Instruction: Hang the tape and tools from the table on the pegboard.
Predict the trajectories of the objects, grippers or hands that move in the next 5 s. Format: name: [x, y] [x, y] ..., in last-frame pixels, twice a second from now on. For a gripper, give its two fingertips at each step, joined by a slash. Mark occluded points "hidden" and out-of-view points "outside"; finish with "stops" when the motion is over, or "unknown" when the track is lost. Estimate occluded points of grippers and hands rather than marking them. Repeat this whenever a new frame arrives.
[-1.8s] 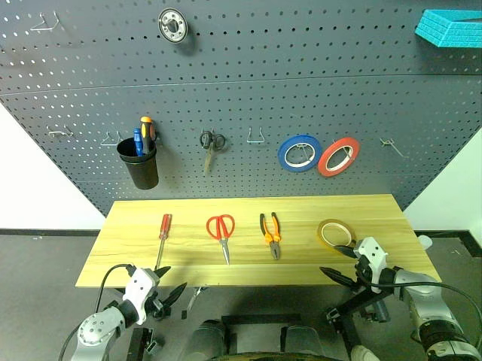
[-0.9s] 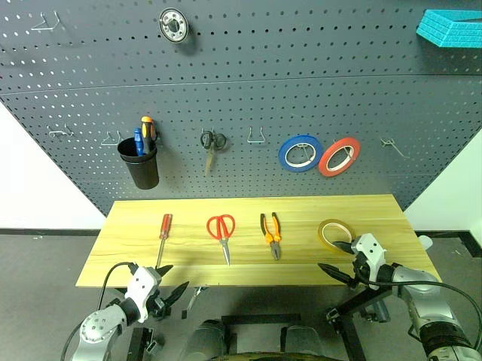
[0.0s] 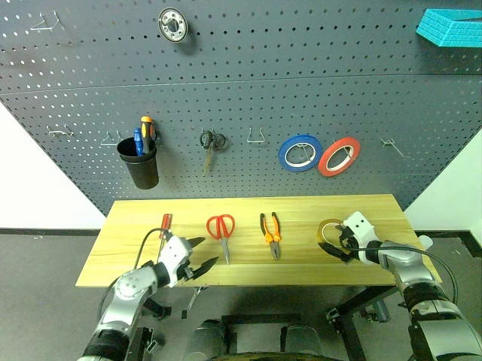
yellow tape roll: [337, 235] [331, 233] [327, 231] [328, 231] [345, 224] [380, 184] [374, 162] [370, 150] [368, 151] [366, 149] [358, 146]
orange and black pliers: [271, 235] [266, 234] [263, 234] [263, 234] [265, 234] [265, 233] [262, 233] [261, 232] [260, 232] [258, 231] [255, 230]
red-handled scissors: [222, 235] [218, 235] [215, 236] [215, 236] [216, 236] [217, 235] [214, 236] [212, 236] [211, 236] [209, 235] [206, 234]
red-handled screwdriver: [163, 239] [157, 241] [154, 243] [154, 243] [155, 242] [155, 241] [152, 243] [150, 244] [149, 244] [148, 244] [144, 244]
left gripper: [206, 238]/[219, 256] [224, 237]/[235, 258] [231, 238]/[241, 259] [230, 240]/[241, 261] [235, 225]/[247, 247] [264, 196]/[276, 219] [268, 198]/[280, 221] [267, 199]/[279, 223] [239, 201]/[253, 221] [195, 208]/[210, 222] [185, 217]/[199, 230]
right gripper: [318, 243]/[334, 226] [315, 249]/[327, 230] [317, 251]/[325, 235] [321, 247]/[326, 238] [341, 238]/[345, 234] [374, 202]/[377, 199] [368, 179]/[372, 176] [362, 164]/[374, 164] [324, 189]/[346, 183] [261, 228]/[278, 209] [246, 229]/[264, 220]

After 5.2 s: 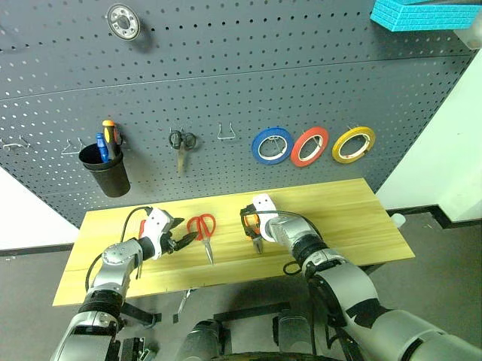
yellow tape roll: [353, 144] [351, 143] [356, 140] [361, 138] [365, 141] [372, 140] [380, 136] [384, 133] [389, 131] stops
orange and black pliers: [252, 230] [250, 229] [250, 226] [250, 217] [239, 185] [226, 106] [223, 77] [226, 72] [237, 93] [240, 97] [242, 98]
red-handled scissors: [203, 235] [201, 235] [201, 233] [202, 232] [206, 231] [207, 228] [207, 224] [208, 221] stops
red-handled screwdriver: [142, 245] [139, 247] [139, 245] [140, 244] [144, 240] [145, 237] [144, 232] [145, 229] [146, 226] stops
left gripper: [185, 219]/[198, 232] [183, 218]/[197, 232] [179, 224]/[194, 237] [170, 211]/[188, 223] [146, 183]/[168, 193] [151, 165]/[177, 174] [158, 167]/[184, 176] [163, 170]/[189, 178] [166, 170]/[192, 179] [168, 169]/[194, 178] [174, 199]/[197, 205]
right gripper: [244, 232]/[263, 226] [243, 236]/[259, 232] [249, 235]/[256, 232] [254, 226]/[260, 221] [242, 196]/[252, 181] [228, 128]/[243, 108] [219, 98]/[237, 82] [221, 93]/[241, 80] [218, 93]/[249, 75] [235, 109]/[268, 84] [271, 172]/[296, 135]

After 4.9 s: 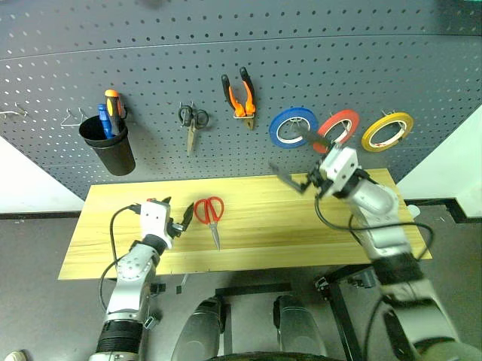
yellow tape roll: [387, 132] [391, 133] [395, 135] [391, 133] [388, 133] [388, 133] [385, 135] [381, 136] [380, 138] [374, 139] [374, 139]
orange and black pliers: [241, 98] [245, 98] [249, 98] [246, 98] [243, 98] [246, 98] [245, 101] [243, 104] [242, 106] [238, 114] [239, 114]
red-handled scissors: [211, 219] [213, 218] [215, 217] [211, 213] [214, 200] [205, 193] [180, 162] [172, 139] [175, 136] [180, 141] [200, 141]
left gripper: [170, 196]/[194, 202] [188, 210]/[211, 214] [205, 223]/[229, 225] [209, 224]/[217, 224] [210, 211]/[214, 212] [198, 208]/[202, 210] [178, 182]/[184, 184] [172, 160]/[178, 162] [172, 155]/[176, 156] [153, 194]/[179, 195] [139, 217]/[163, 219]
right gripper: [270, 165]/[297, 126] [275, 203]/[291, 167] [279, 242]/[286, 208] [278, 241]/[285, 207] [274, 236]/[281, 201] [262, 222]/[272, 187] [254, 209]/[264, 170] [254, 206]/[263, 167] [254, 204]/[263, 166] [255, 216]/[264, 179] [261, 240]/[270, 206]

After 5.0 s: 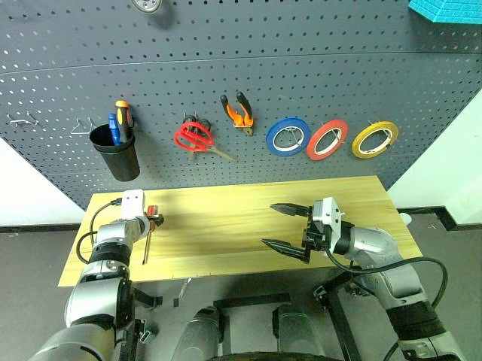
yellow tape roll: [374, 139] [372, 138] [370, 137] [371, 137] [372, 138] [374, 138] [373, 138] [367, 137] [364, 141] [364, 149] [364, 153]
orange and black pliers: [239, 114] [236, 113] [234, 113] [235, 113] [235, 113] [236, 113] [236, 113] [232, 114] [232, 119] [235, 127] [237, 132]
red-handled scissors: [200, 141] [192, 140] [191, 139] [190, 138] [188, 137] [185, 137] [189, 137] [188, 138] [188, 142] [188, 150] [189, 154]
red-handled screwdriver: [149, 231] [148, 231] [144, 231] [129, 204] [102, 139] [75, 74] [96, 102] [117, 139] [123, 143] [132, 151] [136, 155]
left gripper: [139, 217]/[163, 219] [142, 222]/[154, 223] [141, 224]/[147, 224] [125, 198]/[133, 199] [96, 136]/[108, 137] [67, 74]/[83, 75] [58, 64]/[88, 69] [96, 131]/[132, 139] [139, 204]/[164, 217] [142, 245]/[166, 254] [145, 259]/[168, 268]
right gripper: [261, 240]/[270, 206] [267, 242]/[277, 208] [267, 236]/[277, 203] [261, 225]/[268, 190] [256, 215]/[262, 179] [251, 206]/[256, 168] [250, 202]/[256, 165] [269, 212]/[278, 180] [302, 227]/[317, 203] [319, 237]/[336, 217] [323, 242]/[341, 225]

